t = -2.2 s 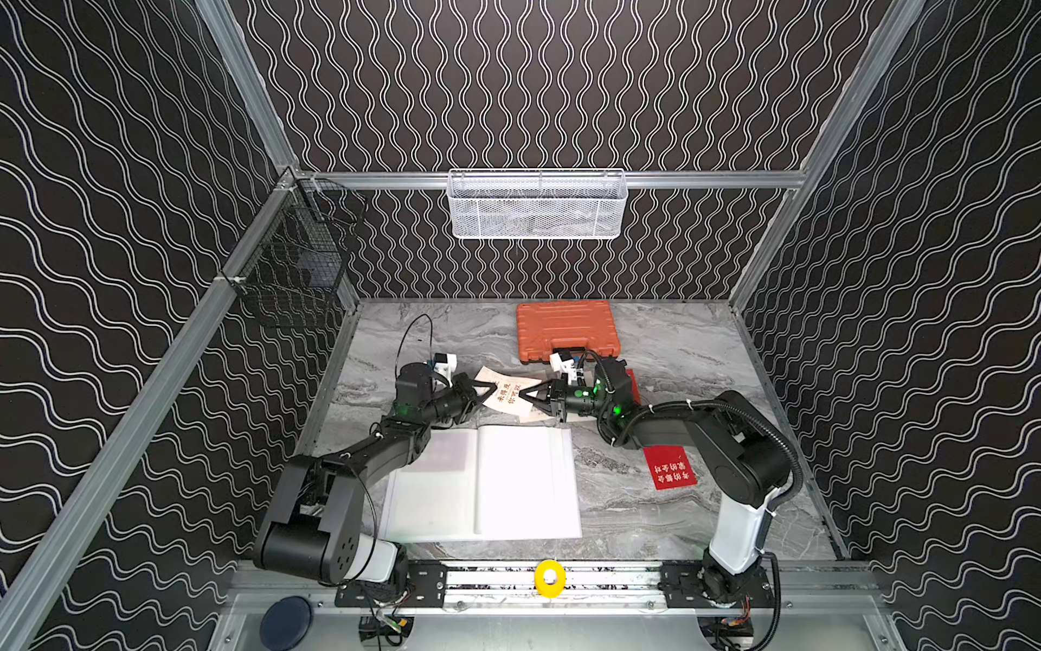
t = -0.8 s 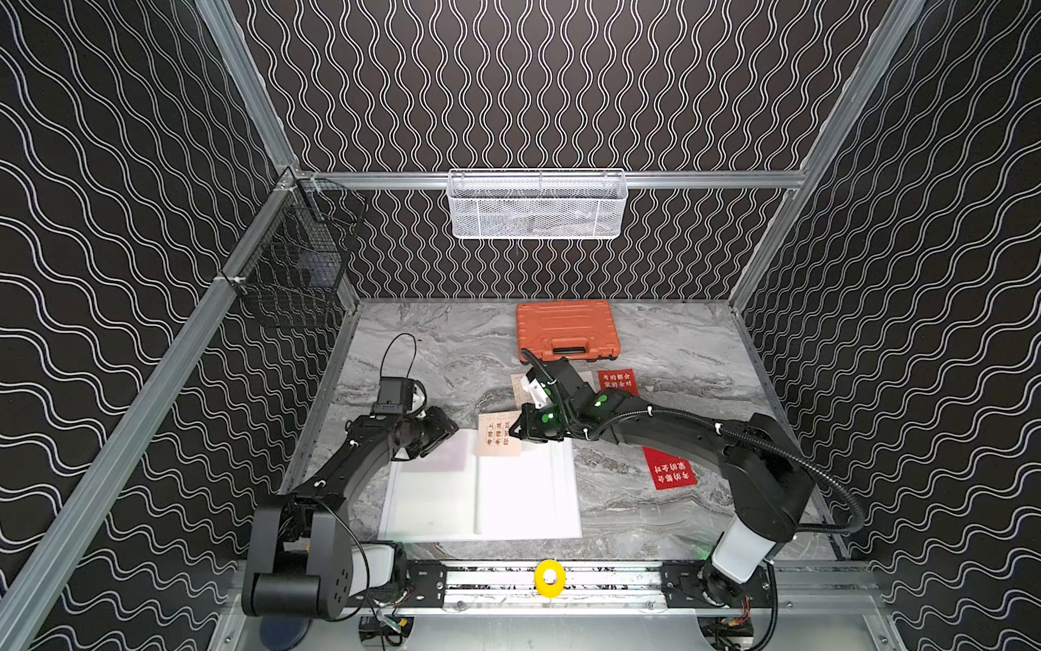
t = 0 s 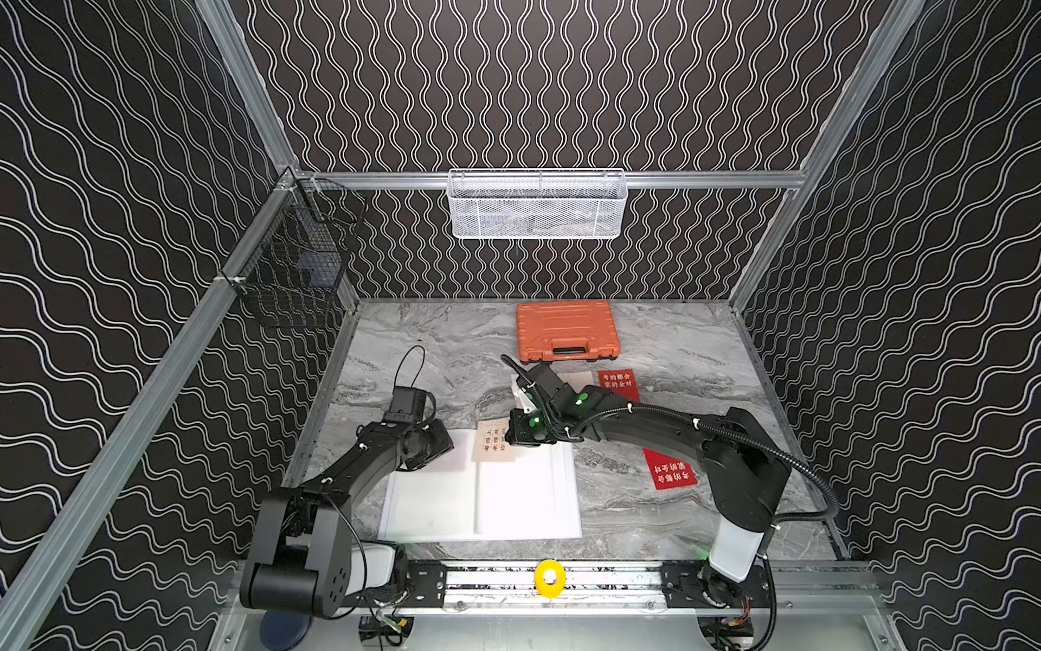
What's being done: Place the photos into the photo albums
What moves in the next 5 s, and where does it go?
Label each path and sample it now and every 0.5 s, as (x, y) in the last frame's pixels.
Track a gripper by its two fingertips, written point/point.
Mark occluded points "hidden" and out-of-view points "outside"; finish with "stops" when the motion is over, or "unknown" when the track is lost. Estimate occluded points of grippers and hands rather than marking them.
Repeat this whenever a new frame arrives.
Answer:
cream photo with dark characters: (498, 439) (495, 452) (491, 453) (481, 451) (476, 451) (472, 451) (457, 453) (439, 456) stops
robot's left gripper: (436, 451)/(452, 442) (430, 447)/(445, 438) (421, 441)/(436, 431) (412, 448)/(427, 438) (401, 454)/(415, 442) (395, 455)/(408, 443) (396, 459)/(409, 448) (398, 458)/(411, 446) (400, 449)/(414, 436) (439, 421)/(453, 415) (505, 403)/(509, 402)
robot's right gripper: (506, 438)/(506, 438) (510, 451)/(510, 451) (508, 450)/(509, 450) (496, 448)/(496, 448) (493, 440)/(502, 440) (493, 444)/(503, 445) (469, 452)/(480, 453) (456, 450)/(466, 452) (452, 452)/(468, 454) (492, 424)/(509, 425) (541, 394)/(556, 396)

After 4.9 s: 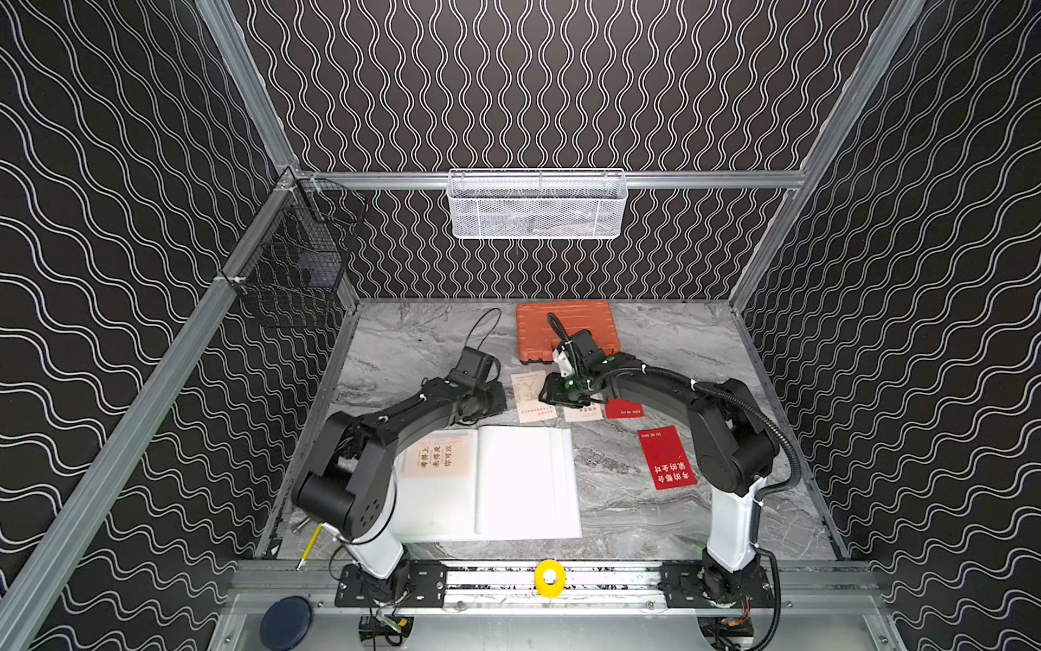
cream photo with faint orange print: (534, 397) (534, 397) (534, 397) (532, 397) (531, 397) (531, 396) (532, 394) (538, 385) (539, 409) (535, 422) (532, 423)
robot's left gripper: (496, 404)/(501, 403) (519, 402)/(522, 401) (517, 404)/(520, 403) (519, 404)/(522, 403) (519, 405)/(522, 404) (519, 408)/(522, 406) (516, 407)/(524, 403) (499, 388)/(520, 378) (510, 401)/(525, 391) (519, 405)/(530, 397) (524, 409)/(531, 404)
robot's right gripper: (539, 398)/(554, 400) (544, 389)/(558, 391) (540, 391)/(554, 393) (536, 392)/(550, 394) (532, 388)/(544, 392) (533, 397)/(540, 399) (536, 394)/(536, 394) (544, 382)/(545, 382) (548, 412)/(548, 412) (546, 427)/(546, 427) (543, 428)/(543, 428)

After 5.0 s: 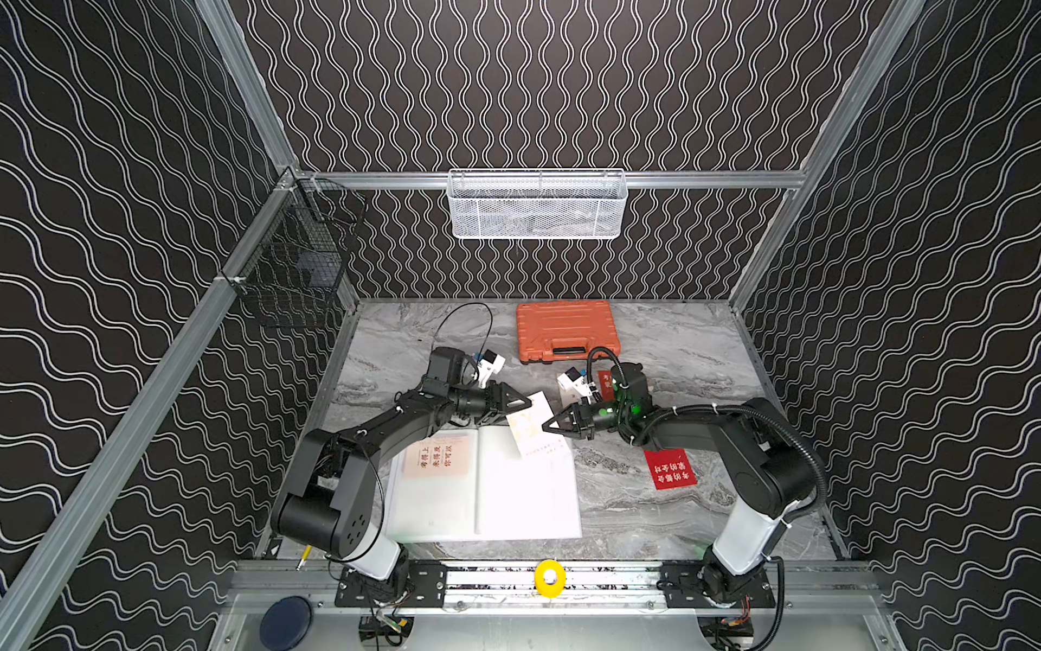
cream photo with faint orange print: (532, 423) (530, 422) (524, 413) (501, 405) (492, 398) (487, 395) (486, 394) (483, 396) (481, 397) (493, 409) (498, 448)
robot's left gripper: (524, 409)/(531, 403) (528, 409)/(529, 408) (522, 402)/(522, 402) (491, 393)/(491, 392) (477, 387)/(477, 387) (473, 387)/(473, 387) (472, 384)/(472, 384) (470, 386)/(470, 386) (469, 392)/(469, 391) (457, 395)/(467, 384) (430, 434)/(444, 422)
robot's right gripper: (543, 428)/(543, 428) (540, 425)/(540, 426) (539, 421)/(540, 427) (547, 407)/(553, 415) (533, 408)/(541, 418) (509, 400)/(517, 411) (505, 408)/(512, 417) (501, 404)/(506, 411) (496, 391)/(497, 393) (509, 400)/(509, 401) (507, 436)/(507, 436)

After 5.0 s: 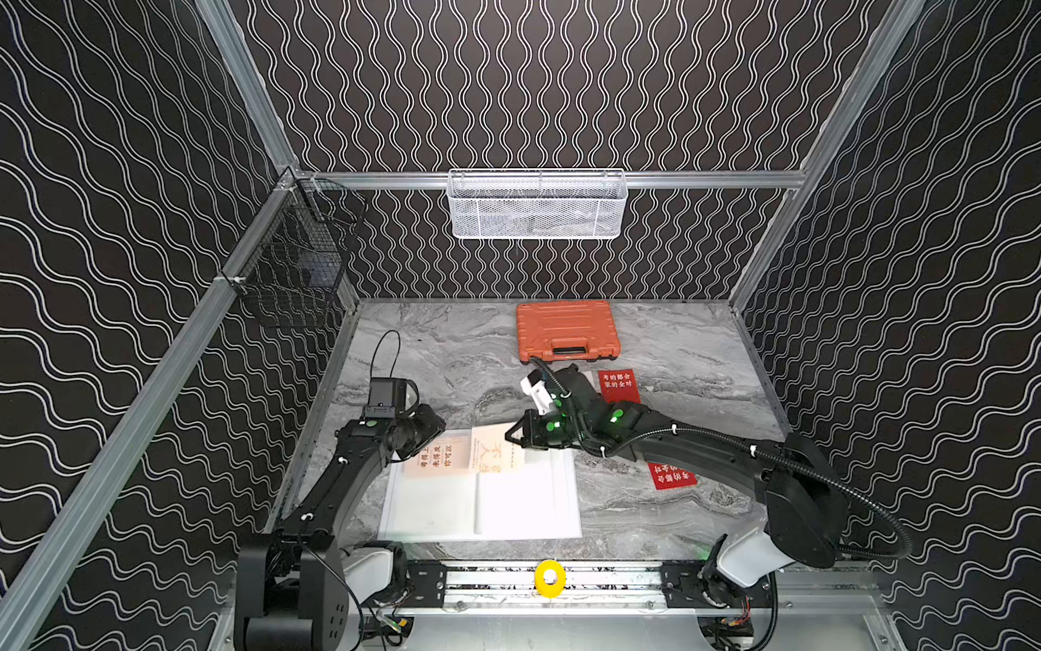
cream photo with faint orange print: (498, 448) (501, 478) (500, 492) (498, 496) (495, 498) (493, 500) (478, 501) (478, 503) (458, 507) (440, 508) (434, 509)
robot's left gripper: (430, 434)/(444, 422) (416, 447)/(431, 435) (416, 456)/(430, 444) (415, 455)/(429, 442) (415, 452)/(429, 440) (415, 449)/(429, 437) (402, 449)/(417, 437) (400, 459)/(415, 447) (401, 459)/(415, 446) (402, 459)/(416, 446) (403, 451)/(418, 438)
robot's right gripper: (507, 436)/(507, 436) (509, 471)/(509, 471) (505, 480)/(505, 480) (501, 479)/(501, 479) (503, 482)/(503, 482) (503, 486)/(503, 486) (488, 486)/(488, 486) (493, 491)/(506, 489) (473, 501)/(485, 499) (457, 502)/(468, 500) (452, 503)/(469, 500)

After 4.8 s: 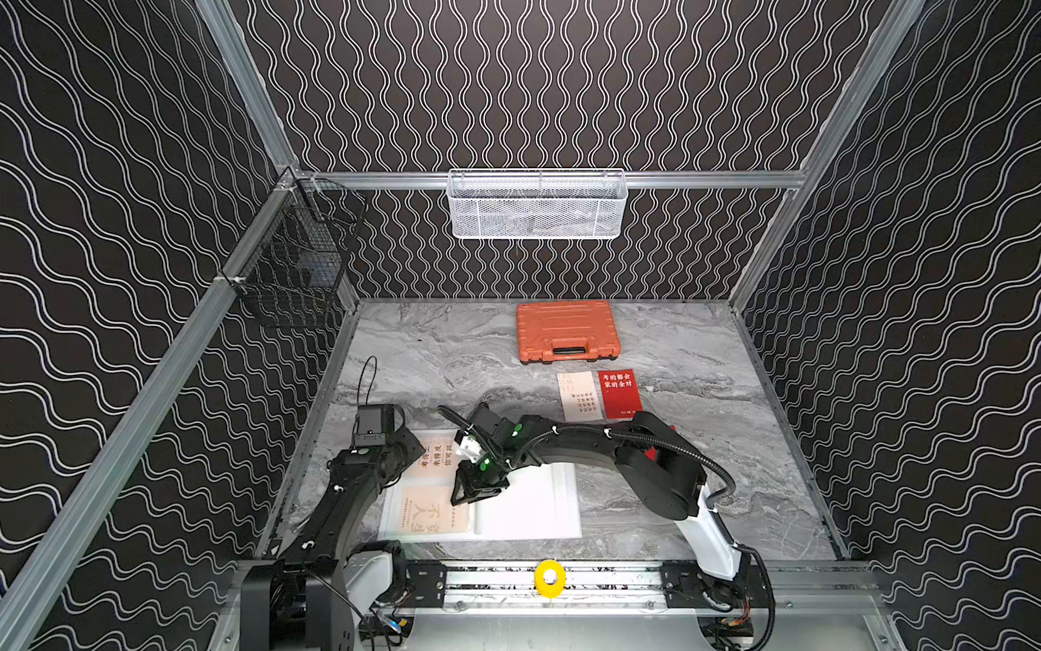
robot's left gripper: (402, 457)/(417, 444) (412, 440)/(429, 428) (456, 433)/(475, 427) (497, 449)/(514, 448) (495, 460)/(511, 458) (481, 460)/(497, 458) stops
robot's right gripper: (452, 503)/(465, 502) (461, 496)/(481, 492) (498, 471)/(519, 467) (530, 447)/(550, 448) (527, 447)/(546, 449) (523, 449)/(542, 451) (525, 450)/(544, 452) (523, 449)/(542, 451) (525, 441)/(544, 443) (520, 448)/(539, 449) (514, 453)/(530, 454)

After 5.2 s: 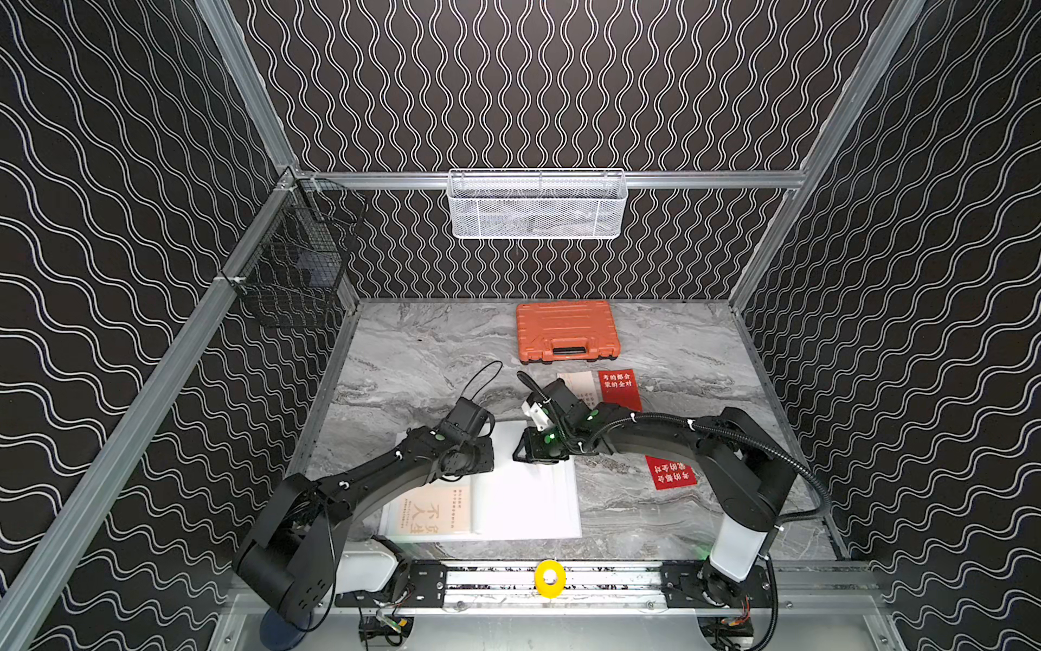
translucent white album page: (501, 477) (481, 480) (460, 482) (445, 483) (434, 483) stops
robot's left gripper: (476, 461)/(492, 458) (451, 421)/(467, 416) (414, 404)/(431, 397) (412, 396)/(430, 389) (422, 387)/(439, 381) (490, 393)/(508, 391) (555, 397)/(561, 397) (567, 400)/(571, 400) (563, 399)/(567, 399) stops
robot's right gripper: (514, 457)/(524, 458) (497, 453)/(497, 453) (441, 446)/(448, 446) (425, 442)/(443, 442) (442, 433)/(461, 433) (528, 400)/(549, 402) (582, 379)/(604, 385) (590, 381)/(605, 387) (585, 386)/(600, 391) stops

